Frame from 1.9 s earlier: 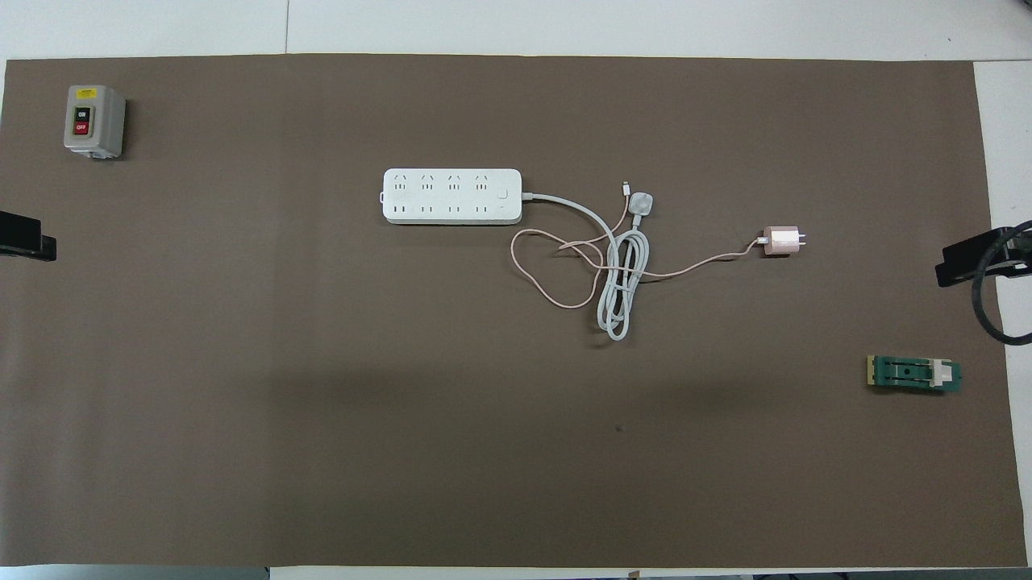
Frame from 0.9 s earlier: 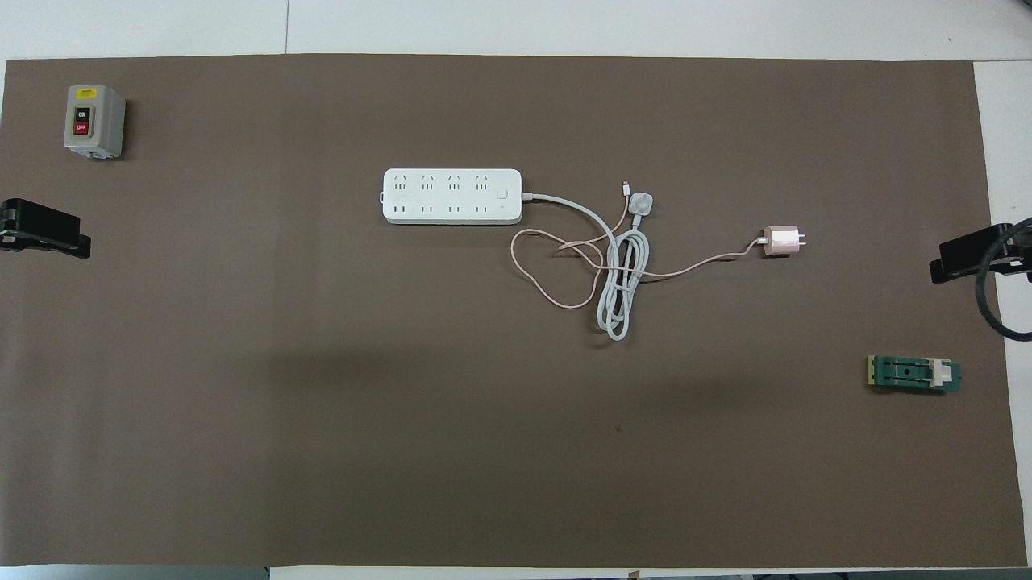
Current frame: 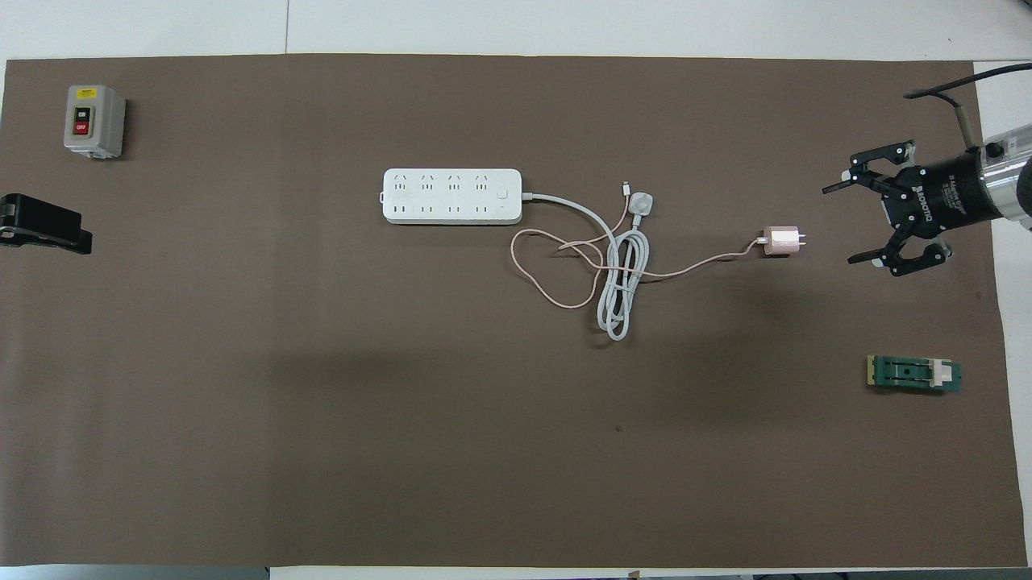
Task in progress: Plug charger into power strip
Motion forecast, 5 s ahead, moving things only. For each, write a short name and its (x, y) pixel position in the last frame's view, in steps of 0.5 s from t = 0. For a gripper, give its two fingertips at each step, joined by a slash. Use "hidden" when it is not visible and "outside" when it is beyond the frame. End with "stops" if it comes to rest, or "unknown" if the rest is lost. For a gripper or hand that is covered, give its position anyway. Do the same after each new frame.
pink charger with cable: (782, 240) (782, 240) (782, 240) (782, 240) (780, 239) (766, 228) (726, 209) (635, 194) (546, 203) (495, 215) (468, 220)
robot's left gripper: (80, 244)/outside (171, 227)/(101, 236) (335, 188)/(309, 220) (379, 176)/(383, 209) (400, 229)/(412, 248) (407, 251)/(416, 263) (426, 249)/(436, 262) (447, 260)/(455, 273) (441, 257)/(449, 269) (436, 235)/(444, 249) (438, 215)/(446, 229)
robot's right gripper: (852, 255)/(829, 192) (802, 253)/(794, 196) (786, 260)/(777, 205) (792, 266)/(783, 212) (786, 261)/(779, 221) (780, 252)/(776, 223) (739, 222)/(733, 190) (639, 208)/(633, 175) (544, 225)/(539, 191) (496, 235)/(491, 201) (478, 230)/(475, 195)

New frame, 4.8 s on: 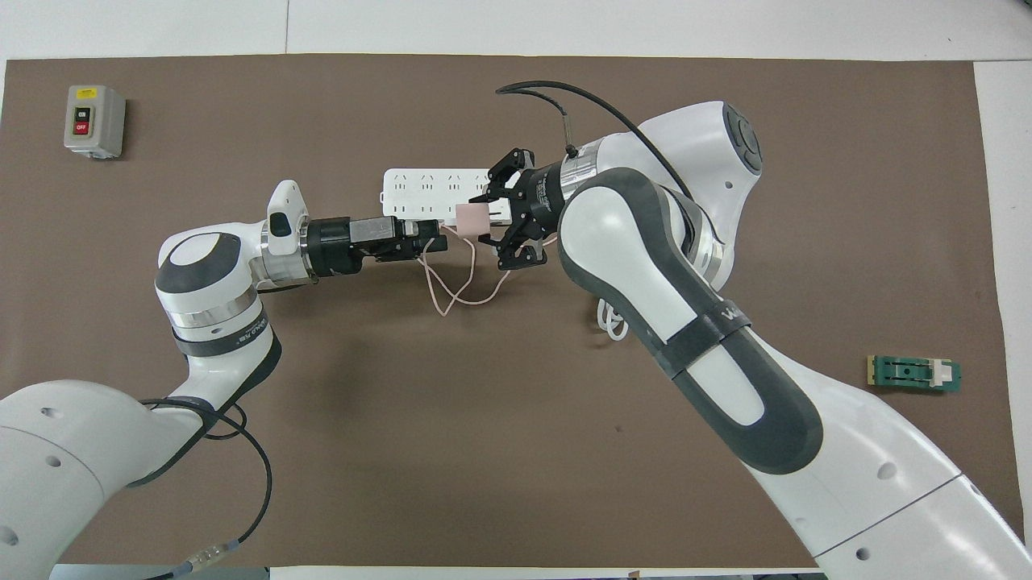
pink charger with cable: (472, 219) (459, 221) (451, 222) (450, 218) (450, 215) (450, 212) (413, 224) (325, 225) (248, 224) (208, 214) (181, 209)
robot's left gripper: (437, 217)/(445, 231) (439, 213)/(447, 226) (440, 212)/(448, 225) (450, 214)/(457, 223) (453, 216)/(456, 220) (454, 213)/(456, 217) (426, 228)/(424, 232) (320, 222)/(302, 227) (257, 229)/(234, 233) (222, 208)/(198, 212) (199, 214)/(173, 219)
robot's right gripper: (478, 235)/(474, 200) (469, 237)/(464, 202) (464, 241)/(459, 206) (464, 239)/(460, 204) (461, 235)/(457, 199) (487, 233)/(483, 167) (578, 202)/(573, 132) (672, 212)/(654, 141) (779, 234)/(732, 179) (877, 225)/(806, 204) (978, 217)/(893, 223)

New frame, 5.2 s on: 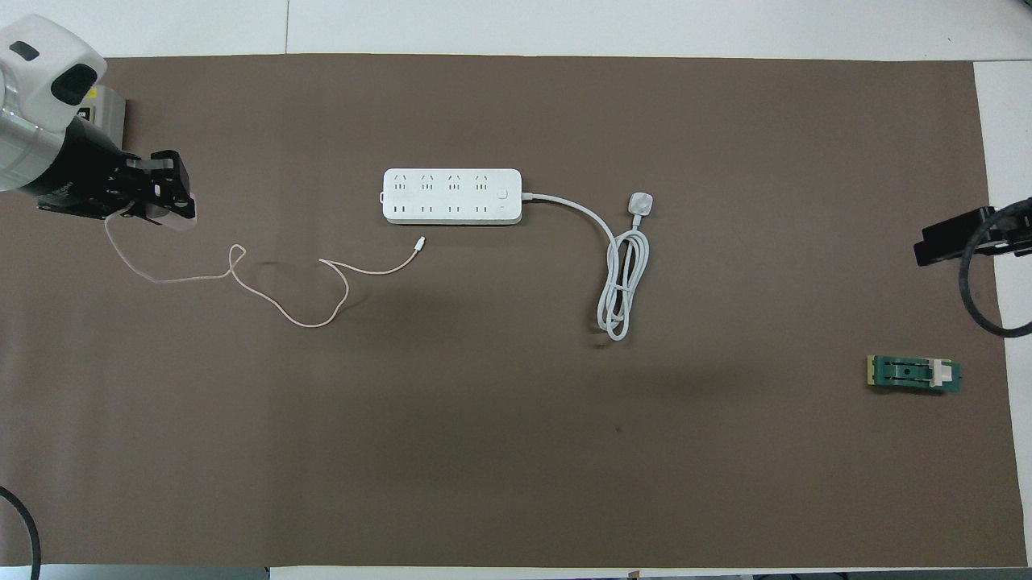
pink charger with cable: (174, 211) (157, 203) (241, 185) (307, 171) (370, 182) (389, 196) stops
robot's left gripper: (188, 209)/(162, 215) (168, 195)/(143, 206) (254, 177)/(235, 193) (309, 162)/(301, 184) (377, 171)/(374, 192) (392, 186)/(390, 206) stops
robot's right gripper: (1017, 246)/(925, 254) (1012, 293)/(922, 300) outside/(941, 286) stops

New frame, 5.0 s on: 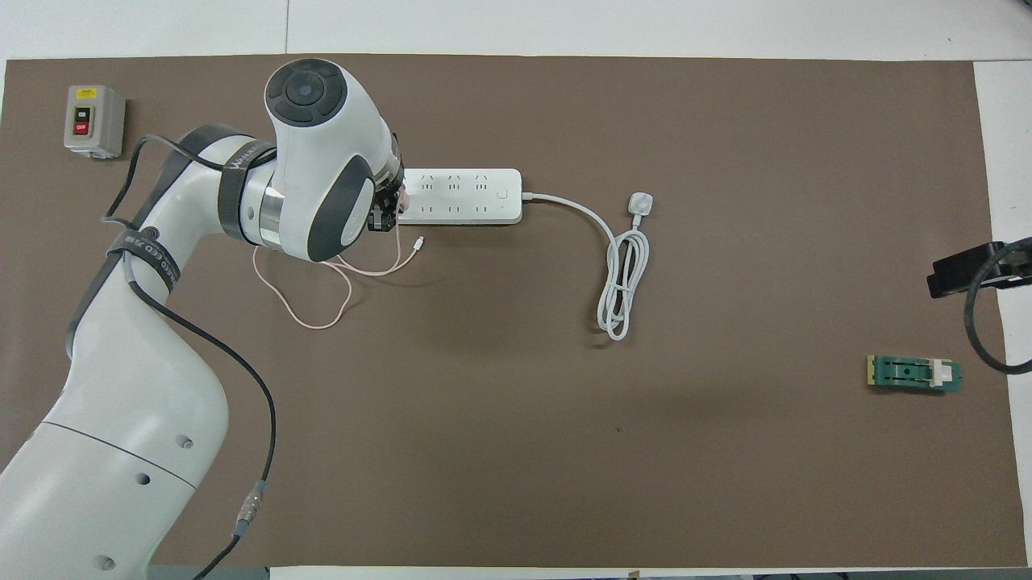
robot's left gripper: (397, 189)/(396, 208) (397, 190)/(396, 209) (397, 192)/(396, 210) (397, 192)/(396, 211) (401, 197)/(400, 216) (402, 198)/(400, 216) (402, 198)/(400, 216) (401, 182)/(397, 225) (325, 128)/(316, 195) (170, 114)/(125, 176) (39, 153)/outside

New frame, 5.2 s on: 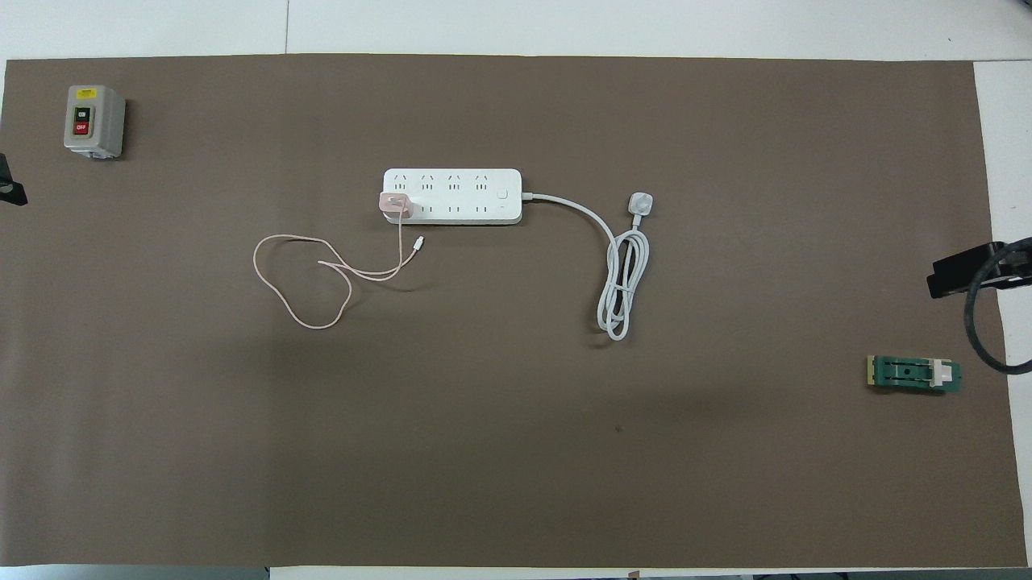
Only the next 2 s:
robot's left gripper: (13, 196)/outside (36, 229)/outside (105, 256)/(13, 267) (118, 267)/(24, 265) (129, 273)/(36, 270)

